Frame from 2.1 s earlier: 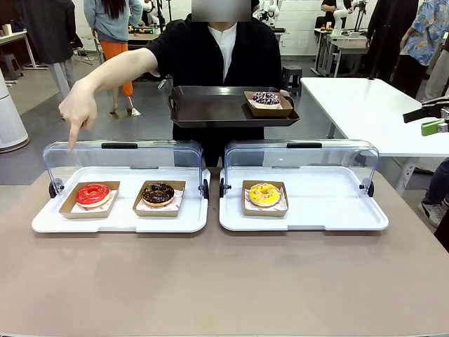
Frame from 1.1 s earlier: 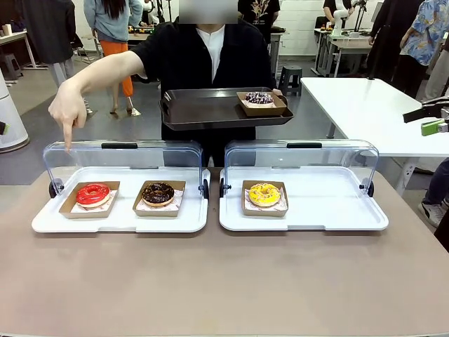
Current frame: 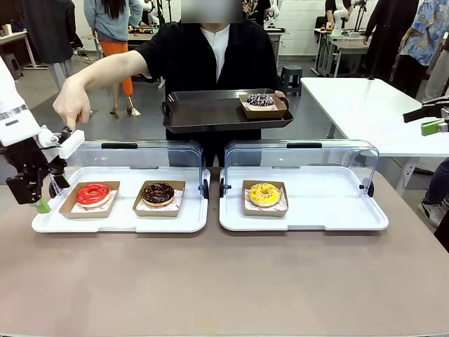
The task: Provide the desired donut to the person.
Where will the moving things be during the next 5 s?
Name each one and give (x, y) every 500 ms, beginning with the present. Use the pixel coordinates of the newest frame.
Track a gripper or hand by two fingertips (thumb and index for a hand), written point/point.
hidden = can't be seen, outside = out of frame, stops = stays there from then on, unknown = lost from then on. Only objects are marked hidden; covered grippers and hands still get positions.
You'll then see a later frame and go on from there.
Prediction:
robot's left gripper: (45, 211)/(64, 188) (50, 213)/(68, 190) (50, 213)/(68, 190) (65, 224)/(83, 202) (82, 223)/(97, 201) (91, 219)/(104, 198) (92, 222)/(105, 202) (101, 215)/(101, 215) (101, 215)/(101, 215) (101, 215)/(101, 215) (97, 211)/(97, 211)

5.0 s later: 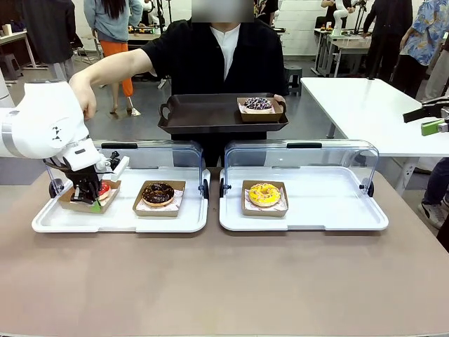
red glazed donut in a paper box: (90, 194) (60, 185) (32, 161) (35, 151) (37, 141) (40, 133) (41, 130) (61, 118) (111, 91) (144, 85) (162, 94)
white-sprinkled chocolate donut in a paper box: (260, 109) (259, 109) (262, 111) (260, 116) (258, 120) (256, 125) (257, 128) (256, 129) (255, 128) stops
dark serving tray with handles: (223, 114) (222, 113) (225, 115) (220, 119) (214, 124) (210, 128) (210, 131) (210, 132) (209, 131) stops
hand on the left: (90, 118)/(80, 138) (92, 106)/(81, 122) (133, 100)/(119, 105) (142, 104)/(129, 108) (152, 107)/(138, 112) (159, 111)/(146, 115) (158, 114)/(145, 118) stops
hand on the right: (275, 96)/(283, 103) (274, 96)/(283, 103) (277, 99)/(285, 106) (275, 100)/(284, 109) (273, 101)/(283, 111) (271, 102)/(282, 113) (271, 106)/(282, 116) stops
robot's left gripper: (97, 211)/(97, 211) (67, 198)/(67, 198) (34, 171)/(34, 171) (47, 136)/(47, 136) (47, 137)/(47, 137) (47, 137)/(47, 137) (47, 137)/(47, 137) (56, 115)/(56, 115) (117, 81)/(117, 81) (163, 87)/(163, 87) (176, 98)/(176, 98)

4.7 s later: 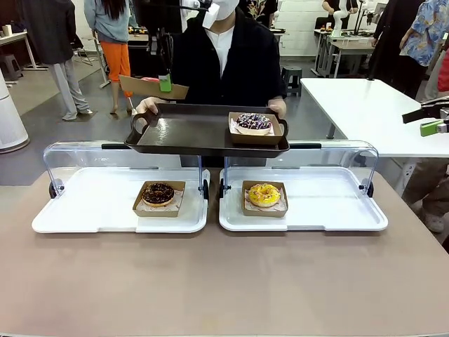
red glazed donut in a paper box: (154, 87) (165, 99) (166, 107) (165, 114) (164, 117) (165, 124) stops
hand on the right: (269, 107)/(282, 117) (269, 107)/(281, 117) (268, 107)/(281, 117) (267, 106)/(280, 116) (266, 106)/(279, 116) (262, 106)/(275, 116) (261, 106)/(274, 116) (261, 106)/(274, 116) (260, 106)/(274, 115) (257, 106)/(271, 116) (255, 106)/(269, 116)
robot's left gripper: (168, 90)/(168, 90) (179, 103)/(179, 102) (180, 110)/(180, 110) (179, 118)/(179, 118) (178, 121)/(180, 116) (178, 123)/(181, 116) (176, 122)/(180, 109) (167, 110)/(175, 99) (79, 81)/(94, 70) (0, 97)/(20, 86) (4, 123)/(27, 110)

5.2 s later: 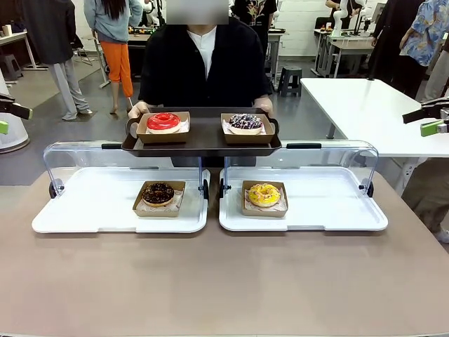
red glazed donut in a paper box: (163, 126) (183, 118) (209, 111) (268, 112) (319, 111) (352, 109) (373, 114) (384, 122) (387, 126) stops
white-sprinkled chocolate donut in a paper box: (247, 128) (261, 118) (280, 108) (317, 103) (337, 96) (344, 94) (353, 98) (361, 105) (366, 109) stops
dark serving tray with handles: (201, 132) (221, 123) (247, 115) (293, 112) (328, 107) (349, 105) (364, 109) (373, 116) (377, 121) stops
hand on the left: (148, 114)/(135, 120) (163, 109)/(155, 118) (185, 105)/(183, 117) (237, 105)/(244, 118) (290, 109)/(302, 120) (331, 113)/(343, 120) (359, 121)/(368, 126) (374, 128)/(380, 133) stops
hand on the right: (255, 106)/(269, 116) (267, 100)/(277, 107) (282, 94)/(288, 100) (299, 93)/(305, 98) (305, 92)/(312, 95) (317, 88)/(317, 98) (327, 92)/(325, 102) (336, 100)/(334, 106) (344, 103)/(340, 108) stops
robot's left gripper: (7, 129)/(30, 116) (5, 131)/(28, 116) outside/(21, 125) stops

